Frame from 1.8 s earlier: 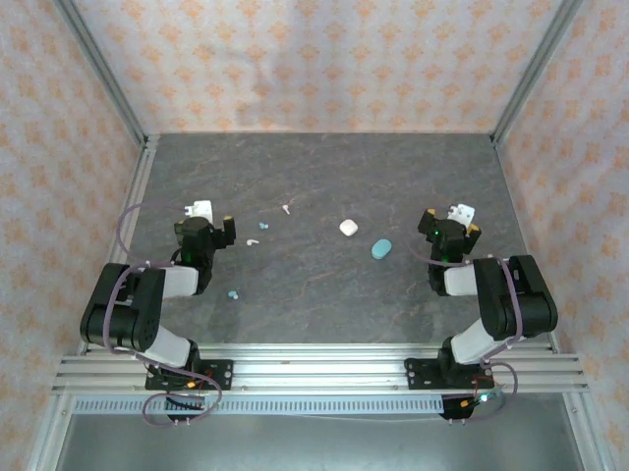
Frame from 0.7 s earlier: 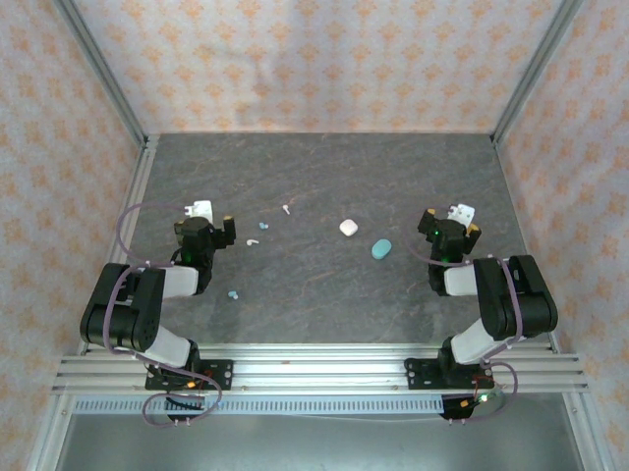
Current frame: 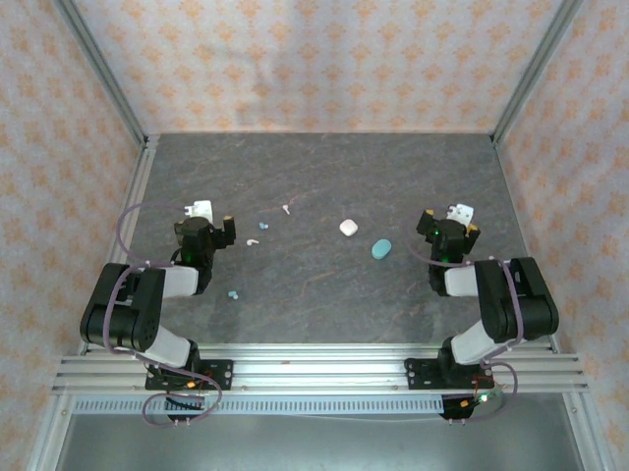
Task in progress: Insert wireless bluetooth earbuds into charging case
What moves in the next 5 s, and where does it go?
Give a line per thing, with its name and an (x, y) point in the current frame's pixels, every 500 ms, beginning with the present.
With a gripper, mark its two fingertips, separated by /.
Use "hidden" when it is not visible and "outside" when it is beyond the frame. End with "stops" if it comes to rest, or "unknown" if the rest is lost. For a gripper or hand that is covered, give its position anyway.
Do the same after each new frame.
white charging case: (348, 228) (348, 228) (348, 228) (348, 228) (347, 229) (344, 222) (340, 208) (341, 209) hidden hidden (333, 200)
robot's left gripper: (190, 218)/(225, 217) (177, 202)/(214, 194) (234, 248)/(268, 246) (248, 255)/(279, 257) (253, 256)/(281, 258) (264, 235)/(290, 244) (294, 215)/(314, 225) (329, 212)/(344, 223) (339, 206)/(347, 212) (341, 208)/(344, 209) (332, 205)/(334, 206)
robot's right gripper: (430, 215)/(464, 221) (398, 179)/(431, 177) (336, 225)/(361, 213) (333, 236)/(352, 224) (337, 234)/(348, 228) (336, 227)/(349, 226) (330, 204)/(343, 208) (330, 205)/(341, 211) (331, 208)/(342, 214) (327, 201)/(346, 212) (342, 189)/(356, 194)

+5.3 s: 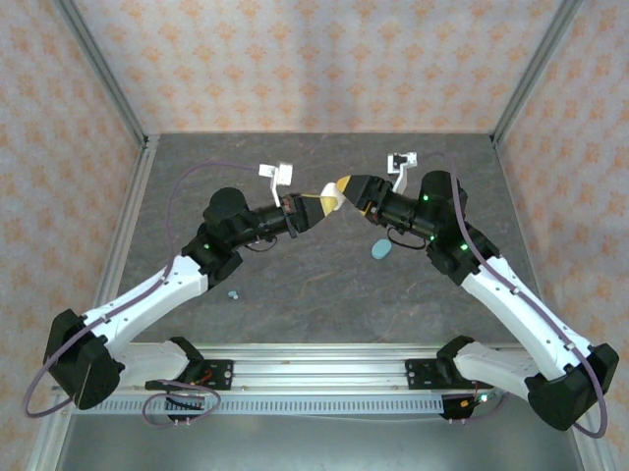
white charging case: (332, 196) (330, 196) (328, 195) (326, 198) (327, 202) (321, 206) (317, 205) (316, 204) (311, 210) (305, 223) (286, 231)
robot's left gripper: (333, 198)/(334, 199) (334, 197)/(335, 197) (332, 195)/(333, 196) (310, 209)/(318, 217) (284, 226)/(296, 245) (308, 218)/(315, 231) (314, 209)/(317, 217) (315, 209)/(317, 213) (309, 217)/(309, 217) (301, 231)/(301, 232) (290, 240)/(290, 240)
robot's right gripper: (335, 189)/(344, 192) (332, 191)/(337, 191) (330, 192)/(332, 192) (328, 199)/(330, 198) (329, 204)/(332, 201) (322, 210)/(323, 206) (318, 207)/(319, 203) (315, 206)/(316, 202) (310, 212)/(312, 206) (302, 217)/(306, 209) (301, 214)/(312, 206)

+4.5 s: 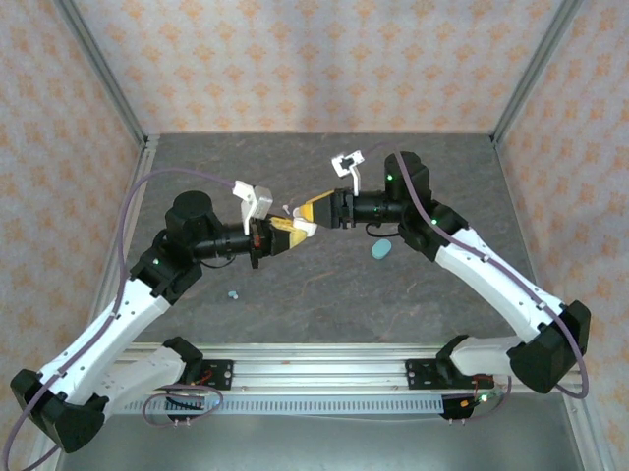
white charging case: (305, 223) (286, 231) (269, 239) (257, 246) (245, 253) (241, 256) (242, 257) (244, 258) (246, 257) (249, 255) (261, 249)
robot's left gripper: (301, 230)/(301, 231) (292, 240)/(292, 240) (264, 248)/(264, 248) (243, 258)/(244, 259) (238, 264)/(239, 264) (240, 266)/(240, 266) (240, 266)/(241, 266) (242, 268)/(242, 268) (244, 267)/(244, 267) (245, 265)/(246, 265) (256, 261)/(256, 262)
robot's right gripper: (302, 216)/(306, 208) (301, 214)/(311, 206) (305, 209)/(318, 208) (265, 229)/(273, 225) (238, 250)/(247, 243) (230, 244)/(240, 234) (233, 249)/(242, 239) (239, 250)/(246, 242) (244, 249)/(250, 244) (254, 250)/(259, 246) (304, 243)/(309, 240)

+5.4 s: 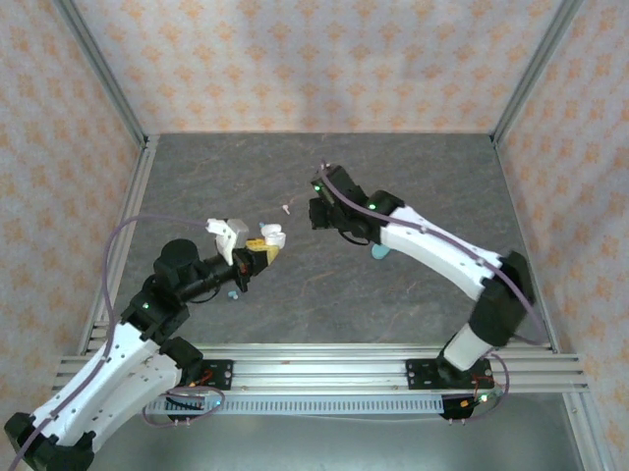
white charging case: (273, 236) (291, 220) (295, 219) (294, 218) (293, 218) (291, 217) (290, 217) (288, 215) (286, 226) (275, 248) (264, 258)
white earbud: hidden hidden hidden hidden hidden hidden hidden (283, 215) (284, 225) (273, 247) (262, 257)
robot's left gripper: (273, 246)/(273, 246) (291, 228)/(292, 229) (296, 227)/(297, 227) (296, 226)/(296, 226) (295, 226)/(295, 226) (292, 225)/(293, 225) (292, 224)/(292, 225) (290, 224)/(290, 224) (287, 231)/(287, 231) (272, 262)/(273, 262) (260, 267)/(260, 268)
robot's right gripper: (312, 213)/(317, 211) (315, 192)/(319, 191) (290, 196)/(294, 194) (285, 204)/(289, 202) (286, 205)/(289, 203) (287, 207)/(290, 204) (285, 211)/(289, 208) (281, 215)/(292, 207) (299, 209)/(313, 201) (324, 213)/(339, 214) (286, 209)/(300, 209)

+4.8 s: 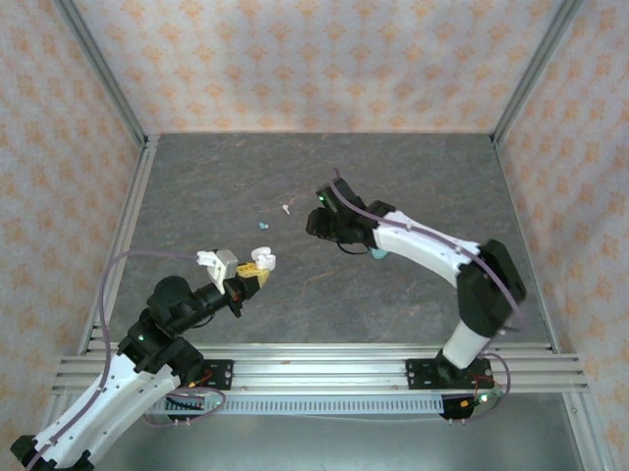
white charging case: (263, 259) (265, 258) (267, 257) (269, 257) (272, 254) (288, 243) (304, 235) (305, 236) (305, 236) (298, 242) (294, 246)
white earbud: (261, 258) (264, 256) (266, 255) (268, 255) (271, 252) (287, 241) (303, 233) (304, 233) (304, 234) (297, 239) (293, 243)
white earbud: (286, 209) (286, 209) hidden hidden hidden hidden hidden hidden (342, 275) stops
robot's left gripper: (263, 268)/(263, 269) (262, 267)/(262, 268) (266, 266)/(267, 266) (267, 266)/(268, 266) (270, 264)/(270, 264) (284, 250)/(284, 250) (307, 246)/(307, 246) (309, 247)/(309, 247) (304, 245)/(304, 245) (296, 250)/(296, 251) (292, 255)/(293, 255)
robot's right gripper: (309, 229)/(323, 229) (273, 203)/(287, 201) (277, 209)/(287, 205) (280, 215)/(289, 211) (286, 213)/(288, 212) (328, 236)/(330, 235) (349, 265)/(352, 265) (336, 279)/(345, 279) (336, 268)/(348, 268) (336, 267)/(348, 266) (330, 275)/(341, 273)

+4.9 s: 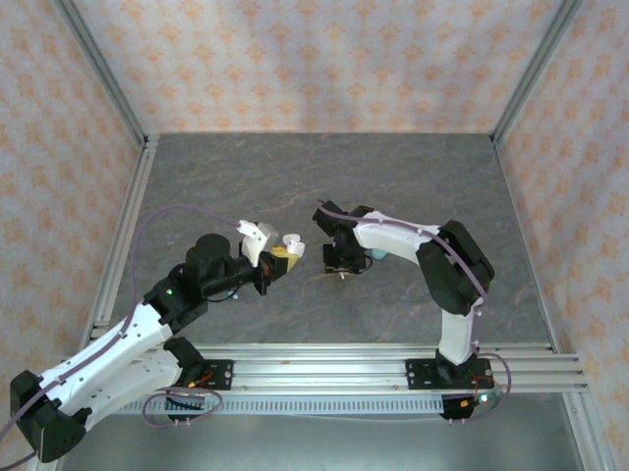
white charging case: (294, 245) (292, 246) (291, 247) (290, 247) (290, 247) (300, 232) (310, 217) (315, 210) stops
white earbud: (293, 242) (291, 244) (290, 245) (289, 245) (289, 245) (299, 230) (309, 214) (314, 208) stops
white earbud: (342, 275) (342, 275) (342, 274) (344, 271) (348, 263) (345, 237) (342, 211) (334, 201) (323, 202) (323, 204) (323, 207)
robot's left gripper: (292, 255)/(293, 255) (291, 257)/(291, 257) (289, 256)/(289, 256) (289, 257)/(289, 257) (289, 256)/(290, 257) (303, 241)/(303, 242) (313, 221)/(314, 221) stops
robot's right gripper: (330, 274)/(341, 273) (331, 271)/(341, 269) (332, 275)/(342, 272) (335, 274)/(341, 272) (340, 261)/(345, 260) (343, 215)/(348, 215) (342, 197)/(346, 198) (325, 195)/(328, 196) (321, 194)/(324, 196) (316, 201)/(319, 202) (318, 202)/(322, 204)

